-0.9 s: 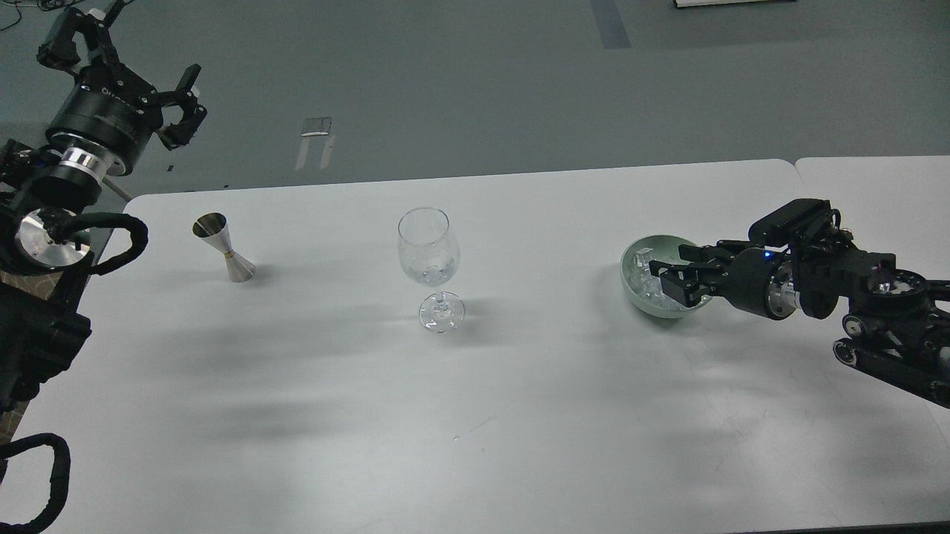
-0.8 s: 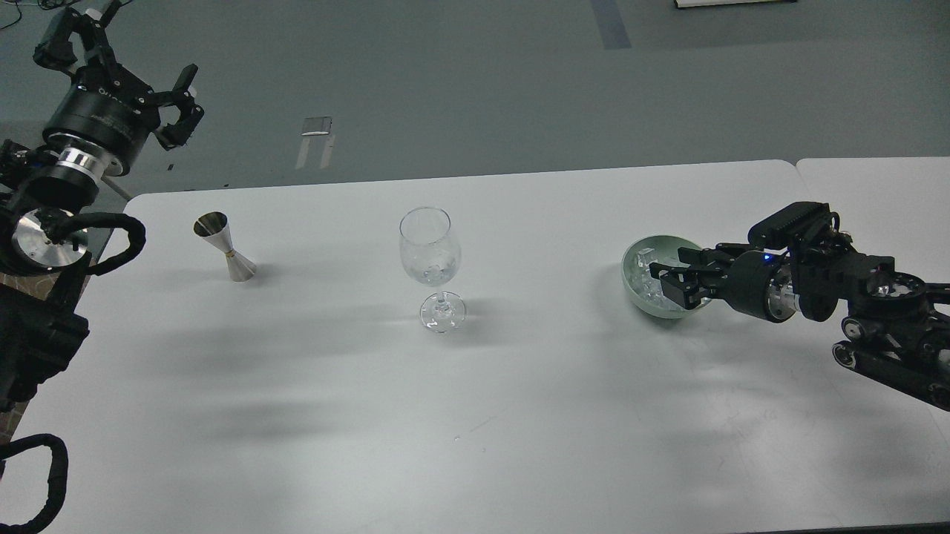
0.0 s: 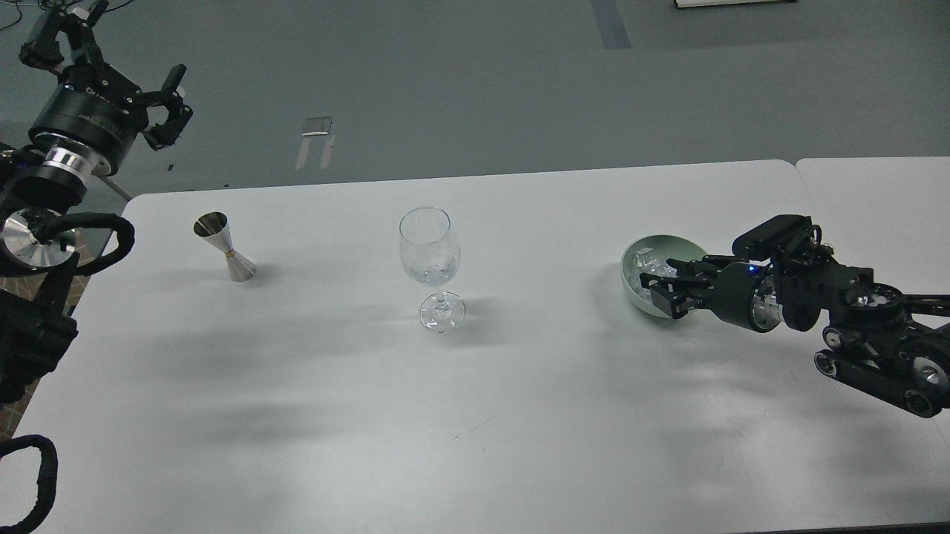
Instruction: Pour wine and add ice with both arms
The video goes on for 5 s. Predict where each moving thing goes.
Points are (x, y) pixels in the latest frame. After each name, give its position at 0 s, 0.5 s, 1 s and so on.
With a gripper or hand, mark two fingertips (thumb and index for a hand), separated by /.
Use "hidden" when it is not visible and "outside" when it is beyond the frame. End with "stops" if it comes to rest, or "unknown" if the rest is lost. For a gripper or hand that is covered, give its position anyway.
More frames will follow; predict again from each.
clear ice cube: (653, 271) (658, 271) (672, 227) (565, 219) (457, 211) (402, 204) (414, 215) (435, 266) stops
left robot hand: (181, 67)/(104, 3) (181, 77)/(105, 12) (174, 76)/(98, 10) (161, 74)/(84, 8) (148, 73)/(70, 6) (141, 73)/(62, 4) (140, 72)/(62, 4) (139, 73)/(61, 6) (146, 82)/(68, 15) (153, 90)/(77, 25) (188, 112)/(116, 54)
right robot hand: (655, 289)/(641, 277) (659, 282)/(647, 274) (675, 236)/(660, 227) (570, 227)/(554, 218) (464, 218)/(447, 209) (410, 212)/(392, 203) (415, 213)/(396, 202) (417, 188)/(396, 170) (450, 53)/(429, 19) outside (690, 18)/(735, 0)
robot's left gripper: (98, 2)/(173, 62) (99, 13)/(172, 72) (90, 12)/(164, 71) (79, 10)/(154, 70) (53, 6)/(131, 67) (52, 6)/(130, 67) (52, 7)/(130, 68) (49, 6)/(127, 67) (66, 17)/(140, 77) (68, 28)/(142, 86) (112, 57)/(180, 111)
robot's right gripper: (645, 285)/(667, 273) (651, 281)/(659, 277) (664, 224)/(672, 221) (538, 158)/(546, 154) (408, 204)/(416, 198) (399, 210)/(408, 204) (397, 214)/(414, 202) (388, 212)/(426, 183) outside outside outside

